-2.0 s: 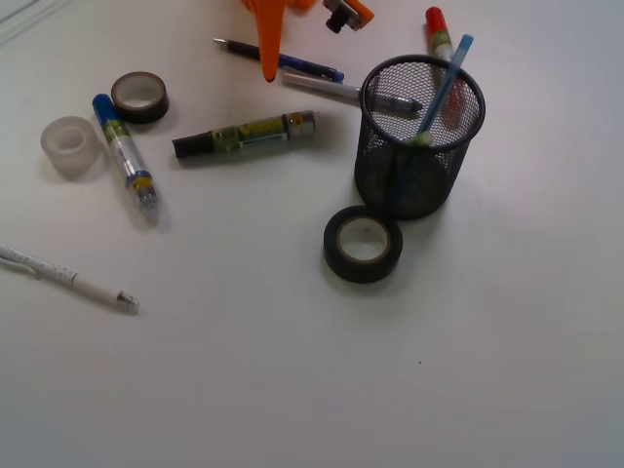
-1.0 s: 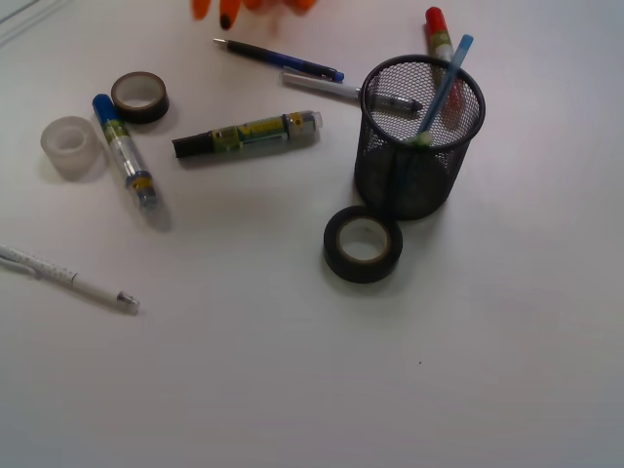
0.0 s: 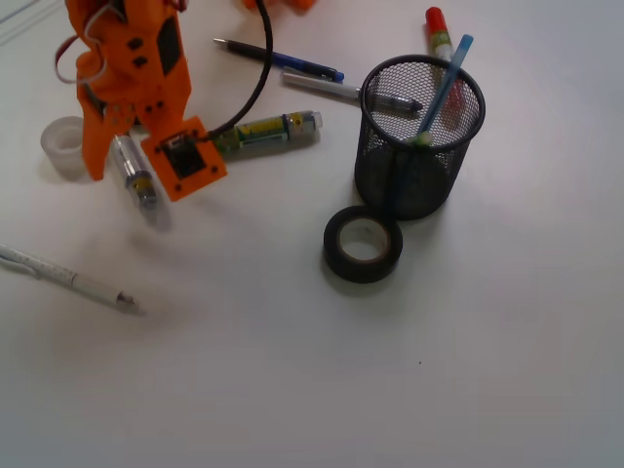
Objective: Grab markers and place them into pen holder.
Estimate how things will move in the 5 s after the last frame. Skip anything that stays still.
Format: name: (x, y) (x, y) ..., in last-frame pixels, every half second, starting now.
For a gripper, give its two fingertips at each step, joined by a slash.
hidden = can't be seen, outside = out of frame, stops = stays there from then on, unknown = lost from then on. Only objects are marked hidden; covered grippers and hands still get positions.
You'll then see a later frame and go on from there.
blue-capped marker: (126, 152) (125, 152) (111, 136) (82, 96) (85, 90) (92, 86) (99, 86) (103, 86) (104, 86) (112, 88) (118, 71)
small brown tape roll: (140, 97) hidden hidden (189, 77) stops
orange robot gripper: (97, 178)/(161, 153) (108, 197)/(160, 176) (126, 192)/(155, 174) (125, 164)/(151, 147) (77, 161)/(137, 132) outside outside (66, 89)/(131, 67) (73, 104)/(133, 84) (96, 96)/(127, 87) (103, 81)/(134, 73)

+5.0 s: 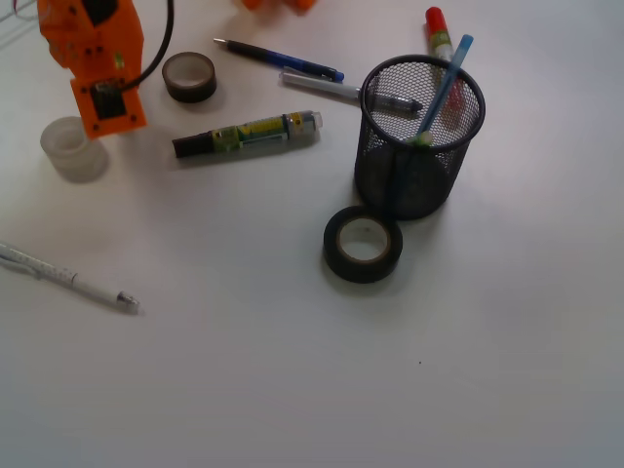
blue-capped marker: (118, 71) hidden (458, 0) (464, 32) (409, 78) (418, 129) (419, 139) stops
black-capped marker: (248, 135) (248, 135) (248, 135) (248, 135) (248, 135) (248, 135) (248, 135) (248, 135) (248, 135) (249, 129) (276, 105)
green mechanical pencil: (406, 160) (406, 160) (406, 160) (406, 160) (406, 160) (428, 142) stops
orange robot gripper: (103, 81)/(134, 73) outside outside (449, 57)/(488, 35) (386, 93)/(436, 76) (302, 27)/(390, 28) (259, 66)/(330, 52) (226, 132)/(267, 93) (233, 159)/(256, 109) (245, 151)/(262, 110) (249, 138)/(258, 109)

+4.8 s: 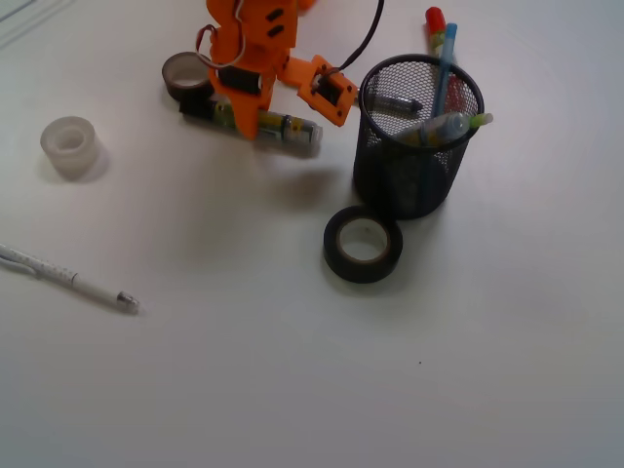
blue-capped marker: (419, 139) (419, 139) (419, 139) (419, 139) (419, 139) (425, 130) (428, 124) stops
black-capped marker: (252, 121) (312, 81) (372, 40) (432, 0) (424, 30) (431, 104) (432, 142) stops
light blue pen: (437, 117) (437, 117) (437, 117) (437, 117) (437, 117) (438, 110) (417, 105) (403, 105) stops
green mechanical pencil: (432, 140) (432, 140) (432, 140) (432, 140) (432, 140) (437, 120) (441, 107) stops
orange robot gripper: (249, 138)/(258, 109) outside outside outside (404, 42)/(442, 29) (372, 65)/(444, 48) outside outside (379, 4)/(444, 0) (407, 34)/(466, 20) (428, 77)/(474, 57)

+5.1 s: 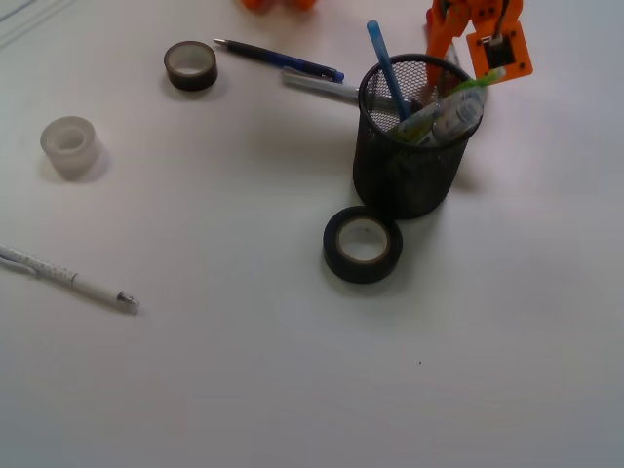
red-capped marker: (452, 63) (455, 66) (466, 73) (466, 70) (450, 14) hidden hidden (442, 3) (433, 27) (420, 83) (407, 139)
orange robot gripper: (431, 86)/(475, 64) (442, 86)/(468, 66) (456, 83)/(479, 67) (456, 81)/(479, 65) (446, 45)/(472, 28) outside outside outside outside outside outside

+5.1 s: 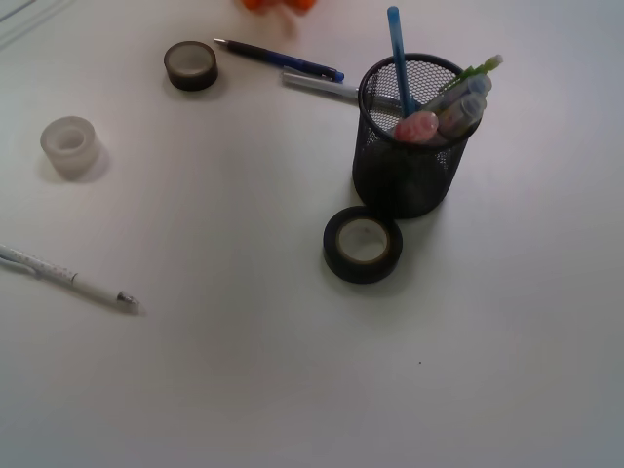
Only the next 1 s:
orange robot gripper: outside (235, 11)/(238, 13) (274, 77)/(276, 79)

